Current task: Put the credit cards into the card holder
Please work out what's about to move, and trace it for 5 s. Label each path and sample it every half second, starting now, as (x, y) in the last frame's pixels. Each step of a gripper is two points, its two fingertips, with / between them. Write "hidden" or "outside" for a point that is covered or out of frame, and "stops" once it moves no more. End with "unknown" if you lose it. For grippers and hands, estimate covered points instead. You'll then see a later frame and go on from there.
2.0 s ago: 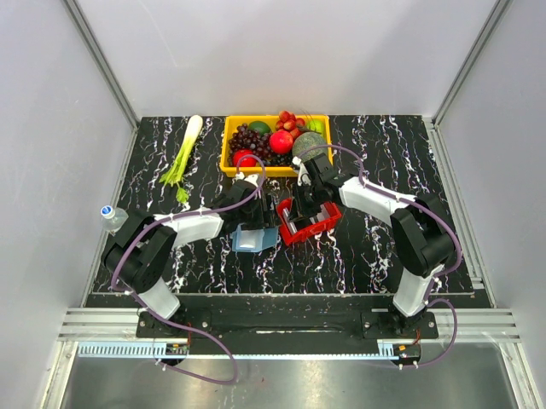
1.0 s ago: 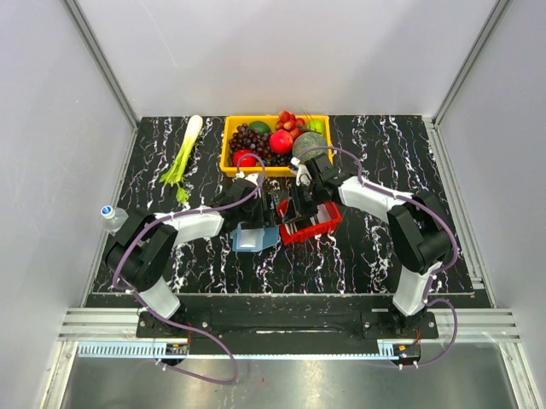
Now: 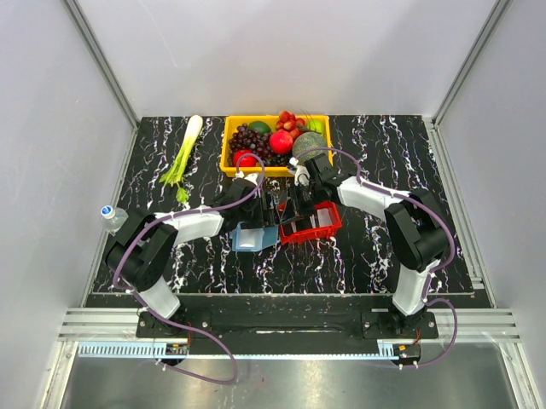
robot's right gripper: (282, 222)/(282, 222) (284, 221)/(289, 221) (296, 216)/(309, 216) (297, 219)/(317, 215) (295, 222)/(315, 216) (298, 222)/(310, 219) (300, 221)/(309, 219) (297, 226)/(312, 222) (299, 224)/(301, 223) (293, 221)/(293, 221) (300, 215)/(300, 215)

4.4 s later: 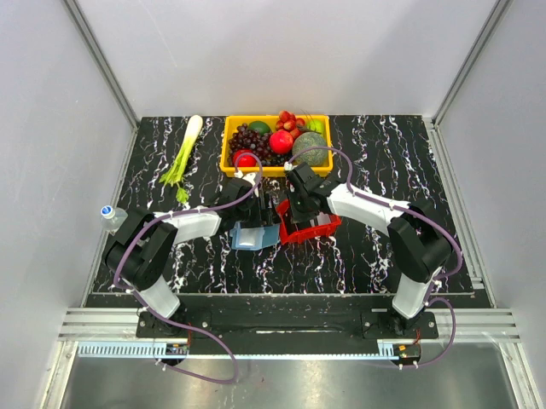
robot's right gripper: (294, 221)/(294, 221) (300, 215)/(300, 215) (289, 220)/(289, 220) (284, 223)/(286, 223) (280, 225)/(284, 224) (284, 223)/(284, 223) (282, 224)/(283, 224) (280, 225)/(281, 225) (279, 225)/(279, 225) (282, 223)/(290, 222) (283, 224)/(292, 225)

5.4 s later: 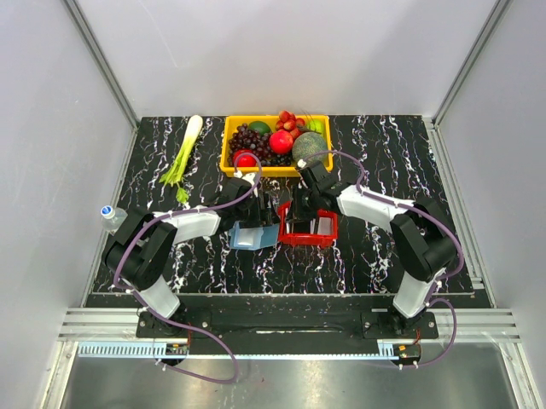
silver-white credit card: (288, 223) (288, 223) (287, 224) (286, 224) (285, 225) (286, 225) (291, 223) (297, 220) (299, 214) (298, 208) (280, 209)
robot's left gripper: (262, 223)/(279, 221) (262, 223)/(279, 221) (262, 223)/(279, 221) (261, 222)/(279, 220) (263, 223)/(280, 221) (263, 224)/(280, 221) (263, 224)/(280, 222) (262, 223)/(280, 221) (261, 219)/(279, 218) (262, 216)/(279, 215) (252, 220)/(265, 219)
robot's right gripper: (288, 221)/(288, 221) (286, 222)/(286, 222) (282, 225)/(283, 225) (283, 225)/(284, 225) (282, 226)/(284, 227) (287, 226)/(287, 226) (296, 220)/(296, 220) (302, 219)/(302, 219) (306, 210)/(306, 210) (302, 205)/(302, 205) (284, 205)/(284, 205)

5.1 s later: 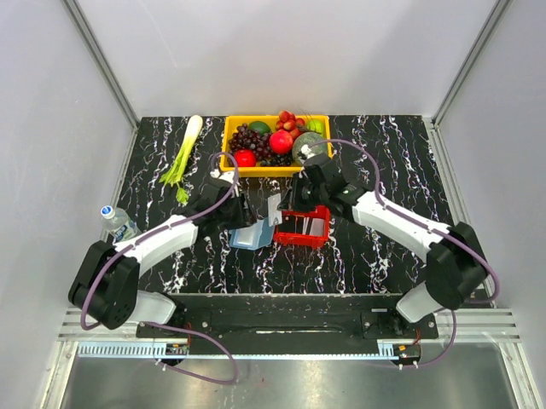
light blue card holder: (252, 234) (252, 233) (264, 234) stops
silver-white credit card: (275, 210) (270, 225) (283, 230) (277, 222) (276, 224) (276, 225) stops
robot's left gripper: (246, 221)/(255, 220) (239, 228)/(246, 227) (241, 231)/(248, 230) (245, 229)/(253, 227) (250, 228)/(259, 226) (252, 235)/(261, 233) (249, 233)/(263, 232) (249, 232)/(263, 231) (255, 233)/(267, 232) (259, 231)/(271, 230) (251, 232)/(265, 230)
robot's right gripper: (279, 207)/(279, 207) (274, 222)/(274, 222) (289, 227)/(289, 227) (281, 217)/(281, 217) (280, 222)/(280, 222) (281, 223)/(281, 223) stops

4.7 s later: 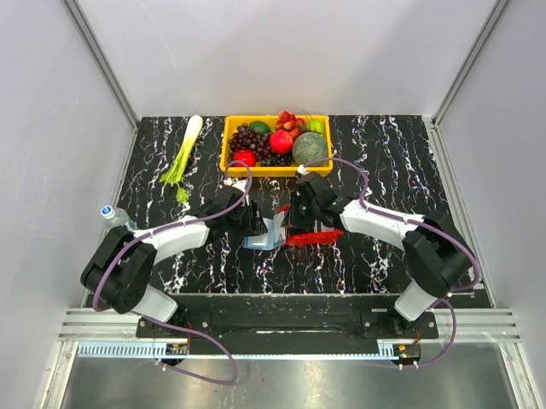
silver-white credit card: (279, 227) (280, 228) (280, 228) (282, 225) (286, 221) (296, 213) (295, 215) (291, 221) (290, 218) (288, 215) (282, 214)
robot's left gripper: (252, 231)/(266, 230) (252, 232)/(265, 231) (256, 233)/(267, 232) (264, 227)/(267, 227) (270, 226)/(280, 225) (279, 223)/(290, 222) (282, 225)/(292, 223) (278, 229)/(287, 227) (276, 225)/(281, 224) (278, 226)/(279, 226) (272, 230)/(272, 230)
robot's right gripper: (284, 224)/(284, 224) (284, 225)/(284, 225) (284, 225)/(284, 225) (286, 223)/(286, 223) (290, 217)/(290, 217) (299, 211)/(299, 211) (299, 212)/(299, 212) (294, 217)/(294, 217) (295, 215)/(295, 215) (296, 214)/(296, 214) (286, 211)/(286, 211)

